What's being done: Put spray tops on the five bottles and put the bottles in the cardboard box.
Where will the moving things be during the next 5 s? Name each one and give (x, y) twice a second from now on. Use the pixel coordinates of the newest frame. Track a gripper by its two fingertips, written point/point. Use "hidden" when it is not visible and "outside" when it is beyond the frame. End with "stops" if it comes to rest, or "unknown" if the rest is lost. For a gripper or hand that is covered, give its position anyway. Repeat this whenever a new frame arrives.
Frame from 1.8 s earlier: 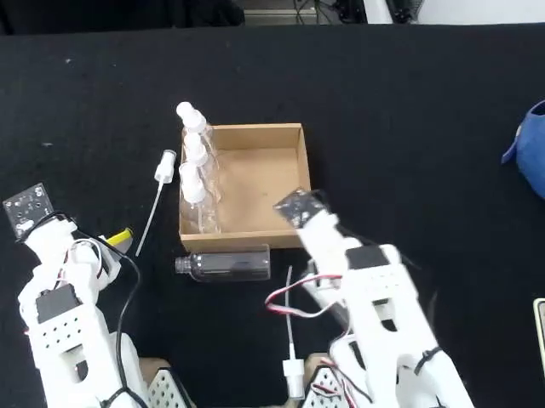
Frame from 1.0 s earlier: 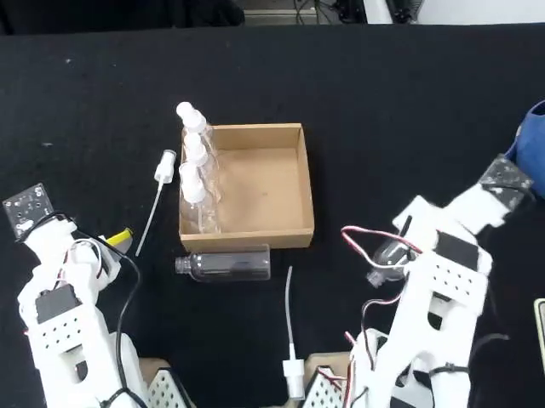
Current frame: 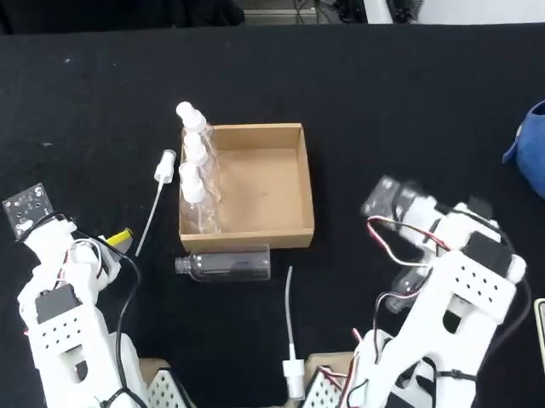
clear plastic bottle: (422, 274) hidden hidden hidden (434, 272) hidden hidden (431, 275) stops
left gripper: (95, 248)/(130, 231) (95, 248)/(130, 231) (95, 248)/(130, 231) (95, 248)/(130, 231) (95, 248)/(130, 231) (96, 249)/(131, 232) (96, 249)/(131, 232) (95, 224)/(134, 210) (104, 175)/(150, 168) (123, 161)/(170, 159) (142, 166)/(180, 163)
right gripper: (419, 287)/(443, 253) (421, 293)/(436, 258) (422, 299)/(429, 262) (422, 301)/(428, 265) (419, 274)/(453, 265) (436, 263)/(470, 257) (423, 271)/(456, 262) (414, 275)/(447, 264) stops

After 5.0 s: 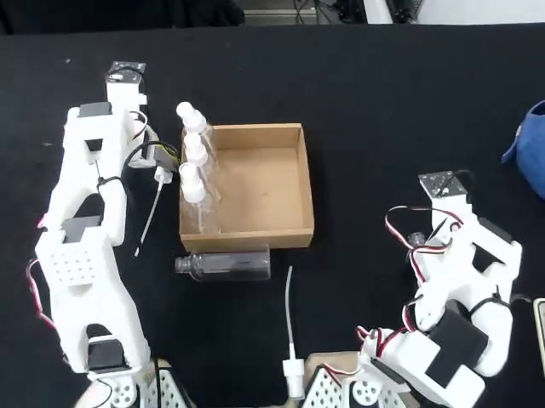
clear plastic bottle: (430, 275) (430, 275) (430, 275) (430, 275) (432, 273) (439, 263) (436, 254) (432, 252) stops
white spray top with tube: (158, 195) (130, 196) (108, 193) (94, 191) (85, 188) hidden (41, 236) (45, 236) hidden hidden hidden
left gripper: (142, 166)/(180, 163) (128, 168)/(148, 167) (102, 176)/(133, 178) (95, 176)/(130, 182) (93, 169)/(117, 174) (77, 180)/(98, 182) (52, 211)/(71, 214) (46, 226)/(65, 231) (50, 227)/(67, 228) (50, 228)/(74, 228) (50, 228)/(75, 227)
right gripper: (413, 275)/(445, 264) (413, 275)/(445, 264) (413, 275)/(445, 264) (413, 275)/(445, 264) (415, 272)/(447, 262) (422, 263)/(455, 253) (420, 253)/(452, 245) (416, 251)/(448, 242) stops

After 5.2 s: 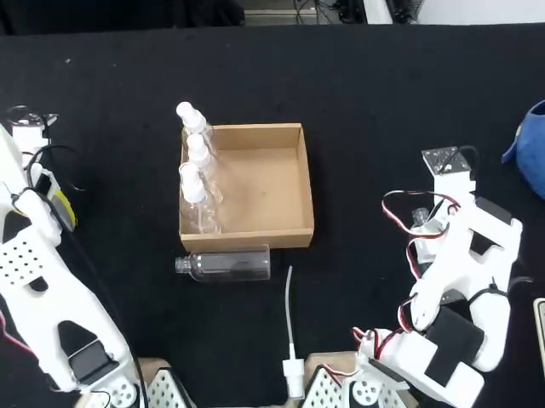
clear plastic bottle: (432, 252) (434, 234) (425, 192) (387, 160) (343, 149) (313, 157) (292, 170) (289, 173) (289, 173) (298, 168) (310, 163)
white spray top with tube: hidden hidden hidden hidden (35, 133) (114, 78) (221, 57) (283, 68) (300, 96) (309, 117) (316, 135)
left gripper: (50, 228)/(74, 226) (29, 215)/(50, 215) (6, 197)/(19, 198) (2, 158)/(19, 158) (18, 99)/(53, 96) (89, 40)/(139, 41) (199, 9)/(254, 21) (264, 18)/(316, 34) (290, 57)/(332, 74) (224, 79)/(280, 92) (134, 96)/(210, 105)
right gripper: (416, 251)/(448, 242) (418, 232)/(451, 225) (406, 187)/(445, 182) (359, 153)/(410, 146) (310, 139)/(369, 130) (281, 145)/(337, 134) (262, 161)/(314, 148) (259, 163)/(310, 149) (259, 163)/(310, 149) (268, 155)/(321, 145) (280, 145)/(334, 139)

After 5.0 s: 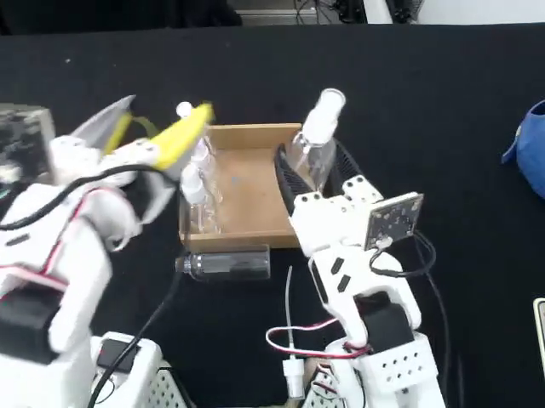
clear plastic bottle: (310, 163) (298, 158) (286, 153) (275, 149) (273, 150) (284, 138) (328, 113) (313, 127) (283, 140) (285, 136) (360, 134)
white spray top with tube: (316, 135) (303, 131) (290, 127) (279, 125) (277, 128) (288, 118) (332, 94) (317, 103) (286, 116) (287, 114) (368, 112)
left gripper: (134, 96)/(210, 105) (111, 124)/(180, 124) (89, 152)/(150, 143) (71, 174)/(126, 158) (72, 176)/(127, 159) stops
right gripper: (280, 145)/(334, 139) (271, 141)/(321, 134) (263, 136)/(308, 129) (255, 132)/(296, 125) (253, 133)/(293, 128) (263, 121)/(305, 114) (305, 95)/(353, 89) (291, 111)/(335, 106) (262, 126)/(303, 120) (263, 122)/(306, 116) (339, 121)/(380, 122)

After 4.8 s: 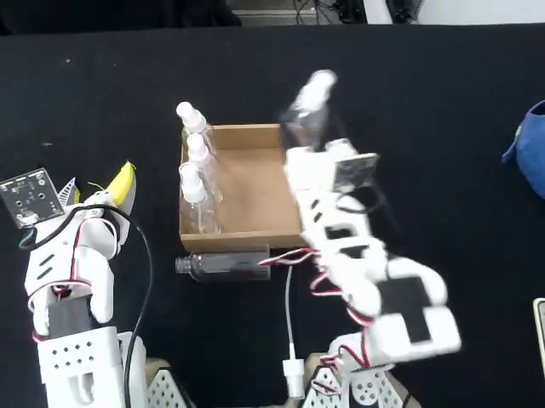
clear plastic bottle: (307, 127) (440, 145) (441, 177) (445, 179) (448, 180) (453, 181) (454, 181) (455, 180) (454, 178) (439, 149) (341, 127)
white spray top with tube: (310, 106) (455, 122) (448, 160) (454, 162) (459, 164) (464, 165) (464, 166) (463, 164) (460, 161) (444, 133) (347, 109)
right gripper: (283, 116)/(327, 109) (422, 129)/(461, 142) (425, 156)/(468, 168) (431, 155)/(478, 169) (436, 154)/(488, 170) (439, 154)/(494, 171) (441, 152)/(495, 170) (440, 151)/(490, 168) (439, 152)/(479, 166) (419, 122)/(462, 132) (314, 105)/(363, 106)

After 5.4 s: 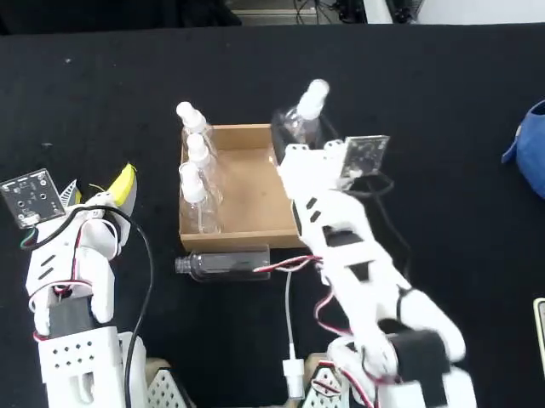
clear plastic bottle: (301, 136) (279, 146) (275, 149) (271, 148) stops
white spray top with tube: (306, 117) (282, 127) (276, 132) (272, 131) stops
left gripper: (76, 179)/(130, 164) (76, 179)/(130, 164) (76, 179)/(130, 164) (76, 179)/(130, 164) (76, 179)/(130, 164) (76, 179)/(130, 164) (76, 179)/(130, 164) (76, 179)/(130, 164) (76, 183)/(131, 168) (82, 203)/(137, 192) (111, 238)/(160, 235)
right gripper: (276, 114)/(323, 113) (258, 124)/(301, 121) (253, 127)/(293, 124) (250, 125)/(288, 121) (246, 125)/(286, 118) (246, 125)/(297, 115) (247, 123)/(310, 111) (253, 124)/(319, 112) (271, 140)/(328, 129) (305, 157)/(323, 147) (312, 204)/(340, 186)

